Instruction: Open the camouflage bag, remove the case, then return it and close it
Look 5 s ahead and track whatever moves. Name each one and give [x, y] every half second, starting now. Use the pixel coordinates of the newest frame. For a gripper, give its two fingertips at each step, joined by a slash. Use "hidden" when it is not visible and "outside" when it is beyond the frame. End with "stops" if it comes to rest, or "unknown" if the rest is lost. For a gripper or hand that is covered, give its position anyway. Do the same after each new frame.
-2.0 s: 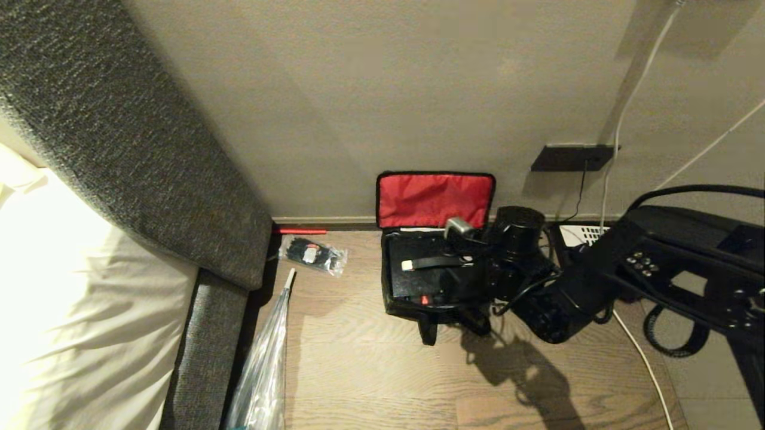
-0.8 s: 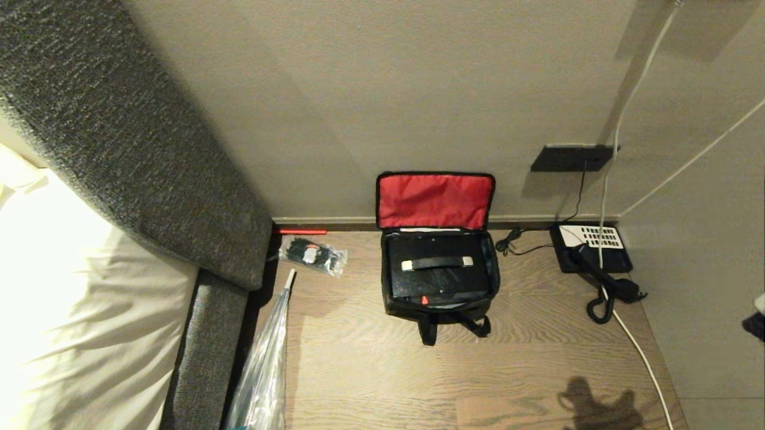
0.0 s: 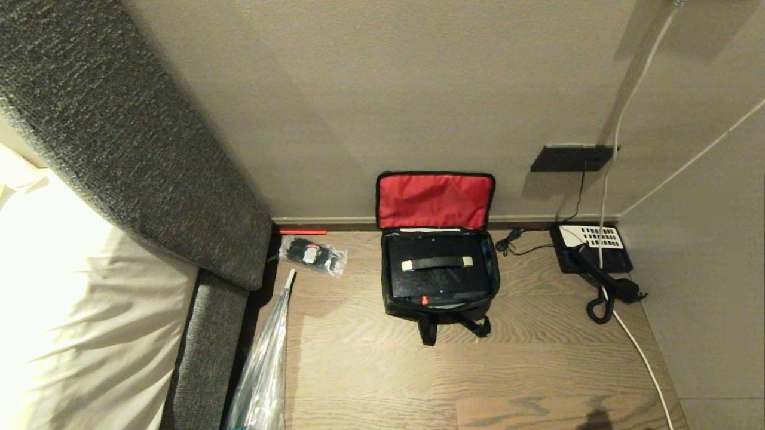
robot's right gripper: outside outside outside outside/[645, 240] outside outside outside [631, 310]/[677, 245] [546, 287]/[571, 249] [504, 277]/[505, 276] [503, 286]/[504, 285]

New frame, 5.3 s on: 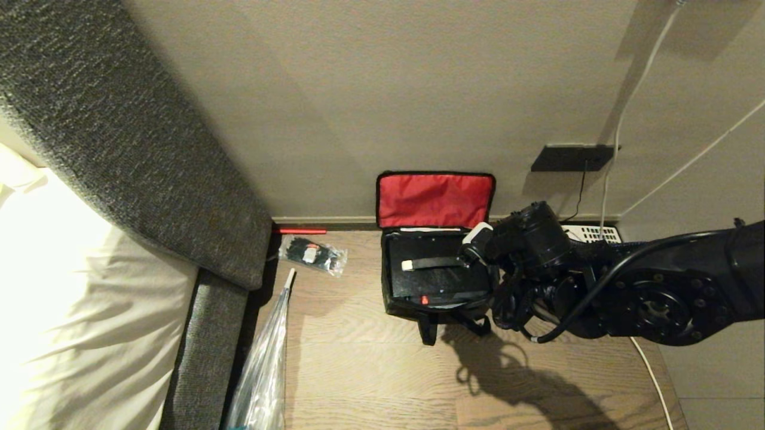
robot's right gripper: [505, 285]/[506, 284] [506, 288]/[506, 287] [507, 287]/[508, 286] [510, 288]/[511, 287] [512, 294]/[513, 293] [496, 312]/[496, 311] [456, 309]/[463, 280] [453, 283]/[456, 247] [450, 291]/[453, 254] [442, 288]/[448, 252] [439, 285]/[445, 250]

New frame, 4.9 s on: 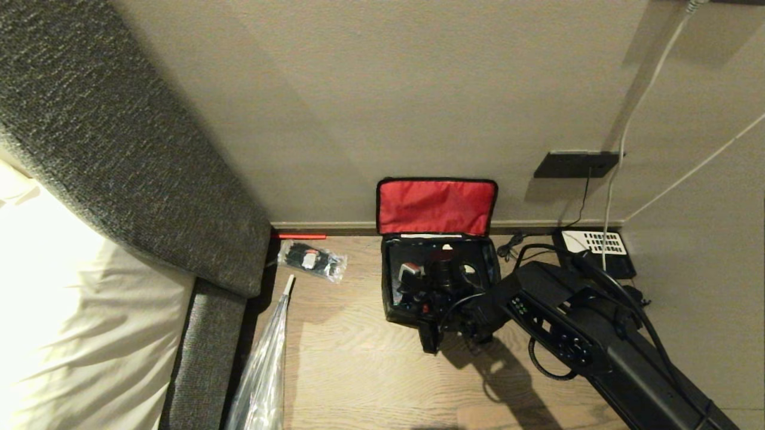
black case with handle: [439, 277] [439, 277] [439, 277] [439, 275] [440, 274] [440, 271] [437, 264] [434, 257] [432, 249] [442, 246] [446, 239]
robot's right gripper: [438, 285]/[445, 250] [444, 273]/[446, 239] [443, 266]/[445, 233] [442, 266]/[443, 239] [443, 254]/[443, 249] [444, 248]/[445, 246] [441, 235]/[442, 233] [436, 230]/[437, 227] [437, 222]/[439, 219] [446, 217]/[447, 214] [453, 209]/[454, 206]

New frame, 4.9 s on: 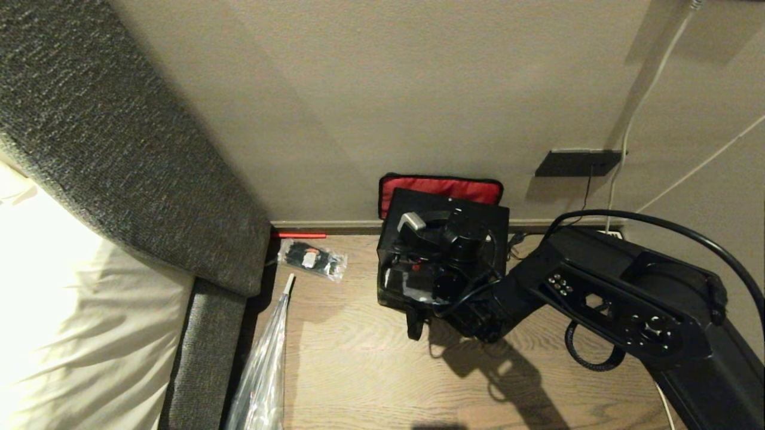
black case with handle: [443, 239] [460, 237] [477, 235] [494, 230] [520, 234] [543, 237] [563, 244] [579, 252] [586, 259] [574, 269] [558, 278]
robot's right gripper: [451, 210]/[453, 207] [462, 208]/[464, 204] [484, 206]/[486, 203] [508, 198]/[510, 195] [537, 199]/[540, 196] [564, 200]/[567, 197] [582, 207]/[585, 204] [601, 213]/[605, 210] [618, 224]/[622, 221] [610, 242]/[613, 239] [588, 251]/[591, 249]

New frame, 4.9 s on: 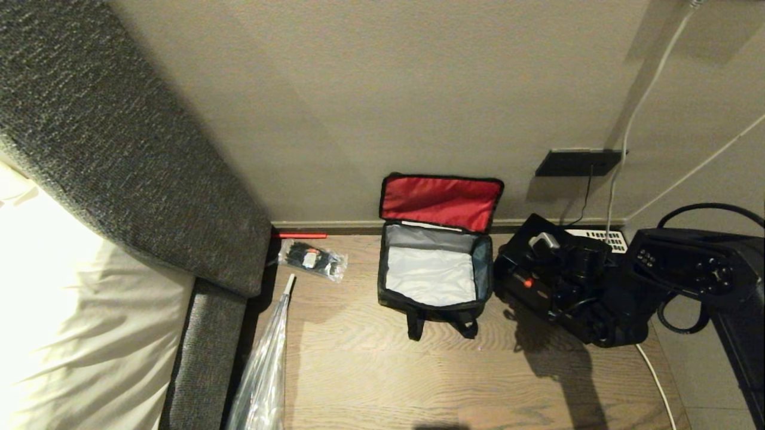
black case with handle: [559, 277] [551, 284] [545, 290] stops
robot's right gripper: [591, 251]/[594, 248] [570, 257]/[572, 255] [560, 273]/[574, 259] [561, 294]/[578, 275] [585, 280]/[586, 279] [684, 291]/[686, 291] outside outside outside stops

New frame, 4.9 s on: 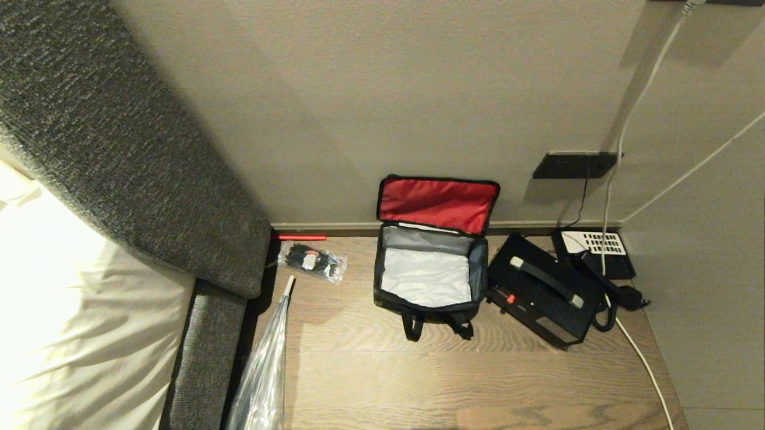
robot's right gripper: outside outside outside [624, 298]/[625, 297] outside [625, 309]/[627, 309] [568, 300]/[594, 283] [578, 294]/[600, 261] [555, 306]/[579, 274] [544, 301]/[571, 272] [542, 288]/[569, 260]

